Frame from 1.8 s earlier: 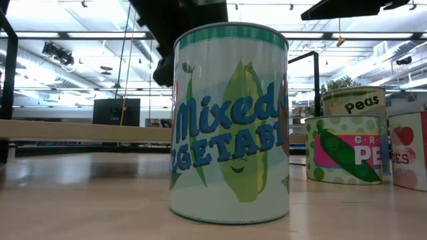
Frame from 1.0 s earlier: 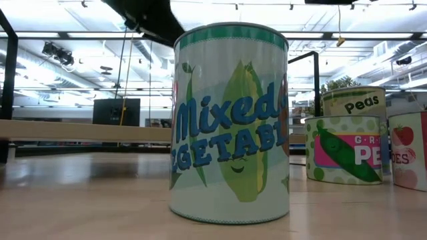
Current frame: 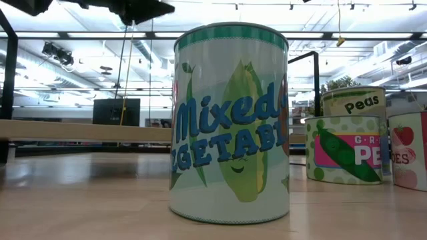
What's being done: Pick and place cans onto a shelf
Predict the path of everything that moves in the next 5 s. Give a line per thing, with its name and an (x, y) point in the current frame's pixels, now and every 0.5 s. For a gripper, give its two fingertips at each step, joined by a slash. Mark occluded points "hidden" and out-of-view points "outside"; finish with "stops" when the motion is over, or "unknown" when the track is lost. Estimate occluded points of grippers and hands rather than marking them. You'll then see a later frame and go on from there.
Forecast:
tall blue and cream peas can: (356, 131) (356, 131) (356, 131) (357, 129) (363, 117) (342, 63) (273, 31) hidden hidden hidden hidden
robot's left gripper: (175, 10)/outside (165, 15)/outside (165, 16)/outside (165, 21)/outside stops
robot's right gripper: outside/(304, 1) outside/(360, 27) (398, 65)/(365, 74) (387, 105)/(352, 113) (367, 112)/(339, 118) (366, 14)/(333, 46) outside/(255, 22) (241, 64)/(216, 67) (235, 75)/(211, 78) (233, 58)/(213, 57) (200, 66)/(186, 55)

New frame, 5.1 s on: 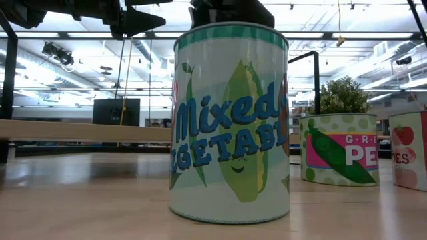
short dotted green peas can: (339, 149) (339, 149) (339, 149) (339, 149) (339, 149) (341, 149) (336, 149) (289, 47) (236, 1) (184, 7) (169, 50)
robot's left gripper: (165, 21)/outside (165, 21)/outside (165, 21)/outside (166, 25)/outside (167, 30)/(177, 6) (167, 30)/(177, 6) (167, 30)/(177, 6) (167, 32)/(177, 3) (169, 30)/outside (169, 29)/outside (159, 20)/outside
robot's right gripper: (200, 71)/(186, 58) (206, 71)/(197, 58) outside/(213, 11) outside/(268, 8) (321, 81)/(285, 91) (352, 135)/(307, 133) (350, 141)/(312, 137) (305, 36)/(272, 54) outside outside (162, 43)/(152, 49)

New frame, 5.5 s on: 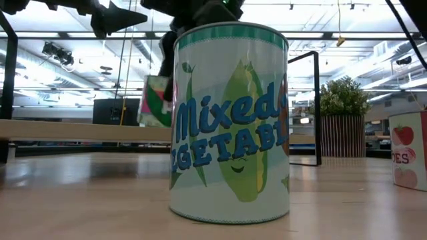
short dotted green peas can: (163, 103) (165, 106) (167, 109) stops
red and white tomatoes can: (424, 151) (424, 151) (424, 151) (424, 151) (424, 151) (424, 151) (424, 151) (424, 151) (424, 151) (421, 150) (392, 127)
robot's right gripper: (170, 95)/(158, 92) (174, 99)/(160, 93) (170, 98)/(160, 84) (162, 93)/(156, 76) (162, 91)/(155, 71) (176, 69)/(161, 49) (376, 16)/(290, 46) outside/(355, 103) outside/(386, 117) outside/(402, 149) outside/(365, 131)

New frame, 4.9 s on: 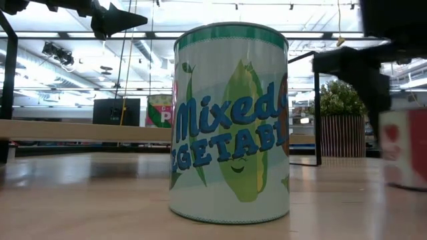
red and white tomatoes can: (419, 149) hidden (163, 46) (169, 78) (174, 102) (176, 104) (178, 105) stops
robot's right gripper: outside/(392, 148) (304, 79)/(257, 76) (214, 62)/(183, 53) (189, 111)/(166, 96) (198, 117)/(176, 100) (196, 98)/(179, 83) (196, 84)/(172, 71) outside outside/(210, 13) (306, 8)/(200, 45) (300, 40)/(196, 58)

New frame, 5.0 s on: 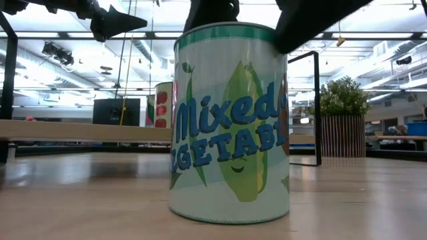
mixed vegetables can: (230, 123) (209, 124) (148, 35) (131, 68) (132, 83) (132, 87) stops
robot's right gripper: (300, 40)/(196, 58) (271, 81)/(194, 86) (188, 1)/(161, 23) (140, 39)/(137, 48) (145, 62)/(140, 66) (151, 50)/(144, 51) (259, 9)/(207, 29) outside/(378, 74) outside/(414, 136) outside outside

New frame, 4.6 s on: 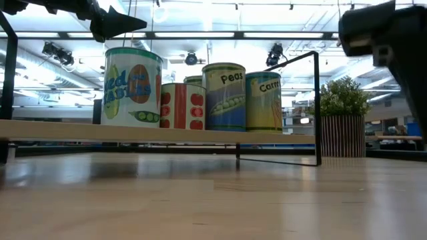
short teal can: hidden hidden hidden (246, 61) (104, 44) (45, 66) (43, 80) (46, 93) (47, 102) stops
robot's right gripper: outside outside outside (316, 78)/(237, 72) (123, 27)/(100, 24) (74, 82)/(60, 61) (68, 86)/(54, 66) (71, 107)/(61, 78) (66, 96)/(65, 63) (103, 16)/(99, 4) (227, 4)/(209, 14)

